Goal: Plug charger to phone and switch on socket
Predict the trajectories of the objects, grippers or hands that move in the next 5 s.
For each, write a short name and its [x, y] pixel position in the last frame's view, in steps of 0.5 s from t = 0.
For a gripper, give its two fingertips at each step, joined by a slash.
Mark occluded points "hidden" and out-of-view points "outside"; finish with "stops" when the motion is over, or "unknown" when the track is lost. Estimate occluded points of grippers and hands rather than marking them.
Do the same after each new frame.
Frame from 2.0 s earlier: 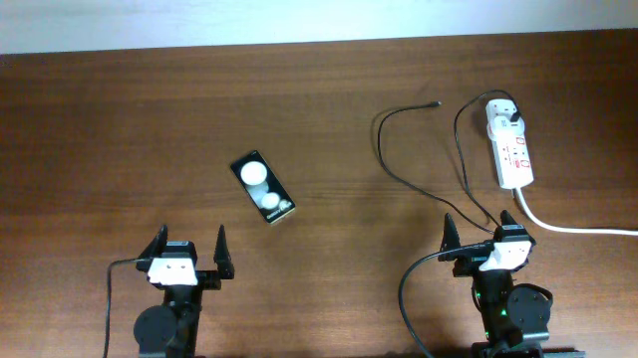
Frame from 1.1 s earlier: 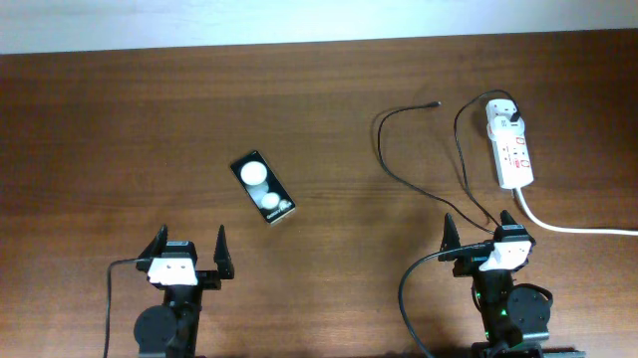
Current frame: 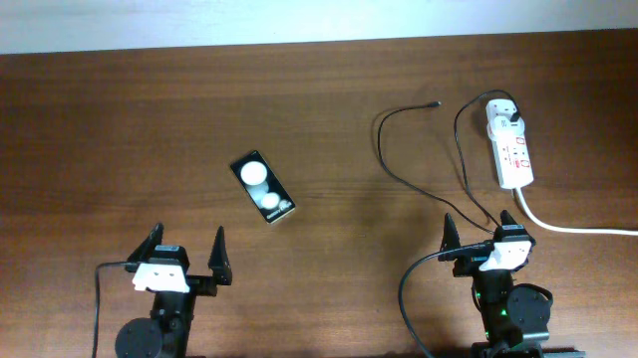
black smartphone: [262, 187] [262, 187] [262, 187] [262, 187] [262, 187] [261, 188] [260, 188] [257, 181] [258, 177] [272, 178] [294, 171]
robot's left gripper: [162, 224]/[219, 226] [165, 172]/[221, 171] [211, 152]/[263, 139] [233, 165]/[274, 144] [240, 197]/[278, 177] [241, 202]/[275, 177] [247, 202]/[279, 180] [249, 202]/[275, 185] [230, 175]/[263, 154] [264, 185]/[294, 164] [304, 184]/[328, 158]
robot's right gripper: [450, 216]/[503, 213] [450, 216]/[503, 213] [450, 216]/[503, 213] [450, 216]/[503, 213] [450, 216]/[503, 213] [450, 216]/[503, 213] [450, 216]/[503, 213] [450, 216]/[503, 213] [450, 216]/[503, 213] [450, 215]/[501, 213] [396, 260]/[398, 260]

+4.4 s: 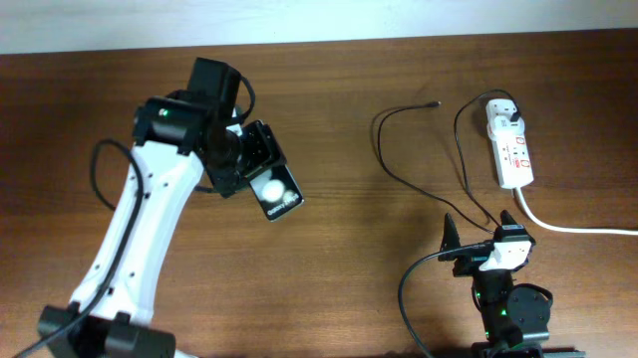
black smartphone: [268, 179] [290, 172] [311, 165] [320, 162] [320, 162] [317, 162] [314, 167] [330, 187] [345, 201] [310, 202] [309, 196]
robot's left gripper: [251, 182]/[283, 160] [299, 185]/[325, 160] [309, 175]/[328, 144] [308, 174]/[327, 143] [307, 174]/[327, 143] [307, 174]/[326, 144] [289, 171]/[313, 128] [134, 211]/[184, 187] [234, 211]/[249, 176] [284, 202]/[291, 172] [303, 194]/[305, 188]
robot's right gripper: [450, 216]/[503, 213] [397, 257]/[402, 255] [396, 258]/[403, 255] [391, 214]/[408, 213] [313, 177]/[350, 175] [312, 168]/[326, 167] [316, 173]/[316, 173] [341, 195]/[341, 195] [352, 207]/[352, 207] [311, 208]/[311, 209] [313, 205]/[313, 206]

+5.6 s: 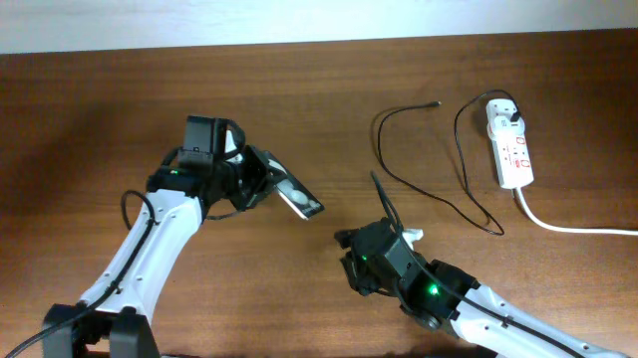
black smartphone: [289, 187] [285, 202] [283, 203] [283, 203] [283, 203] [283, 205] [283, 207] [283, 209] [290, 181] [297, 160] [298, 159]
black charger cable: [446, 164] [446, 164] [446, 164] [446, 164] [451, 170] [457, 192] [457, 192] [457, 193] [464, 199] [439, 222] [432, 227]
robot's left gripper: [284, 178]/[285, 177] [283, 192]/[284, 191] [282, 193]/[282, 192] [282, 192]/[282, 192] [282, 192]/[282, 192] [282, 195]/[282, 194] [282, 199]/[282, 198] [282, 199]/[282, 199] [289, 173]/[290, 173] [301, 142]/[301, 142] [301, 151]/[301, 151]
robot's right gripper: [336, 232]/[341, 255] [396, 259]/[417, 304] [425, 127]/[450, 161] [408, 98]/[426, 122] [403, 120]/[403, 121] [332, 173]/[370, 178] [368, 166]/[384, 168] [371, 169]/[371, 169] [393, 176]/[394, 176] [334, 250]/[334, 250] [321, 248]/[322, 248]

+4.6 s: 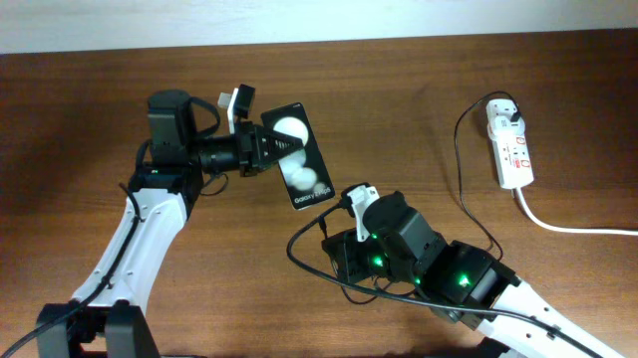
robot's right gripper: [326, 245]/[327, 245] [322, 248]/[323, 248] [320, 247]/[320, 247] [316, 250]/[316, 250] [317, 247]/[317, 247] [316, 245]/[316, 245] [317, 248]/[318, 248] [318, 248]/[318, 248] [319, 249]/[319, 249] [314, 246]/[315, 246] [302, 247]/[317, 240]

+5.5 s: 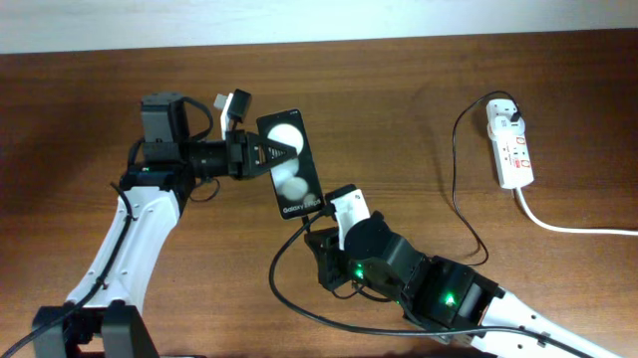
black smartphone: [290, 164] [305, 160] [320, 155] [326, 159] [336, 164] stops
robot's left gripper: [295, 154]/[295, 153] [318, 157]/[319, 157] [339, 139]/[340, 139] [327, 152]/[335, 150] [306, 150]/[341, 143] [174, 120]/[220, 105] outside/[69, 219] outside outside outside outside
robot's right gripper: [309, 234]/[309, 234] [352, 267]/[392, 244] [391, 303]/[437, 277] [391, 304]/[437, 277] [392, 304]/[437, 277] [392, 304]/[437, 277] [392, 304]/[437, 277] [376, 290]/[414, 264] [456, 237]/[456, 237] [524, 195]/[524, 195] [533, 149]/[533, 150]

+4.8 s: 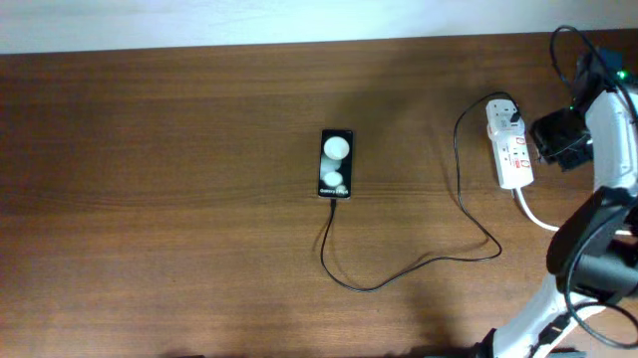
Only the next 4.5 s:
robot's right gripper: [544, 160]/[544, 160] [522, 141]/[522, 141] [522, 138]/[522, 139] [516, 141]/[516, 141] [521, 139]/[521, 139] [518, 140]/[518, 140] [529, 152]/[529, 153] [502, 179]/[564, 207] [474, 218]/[527, 230] [473, 210]/[523, 211]

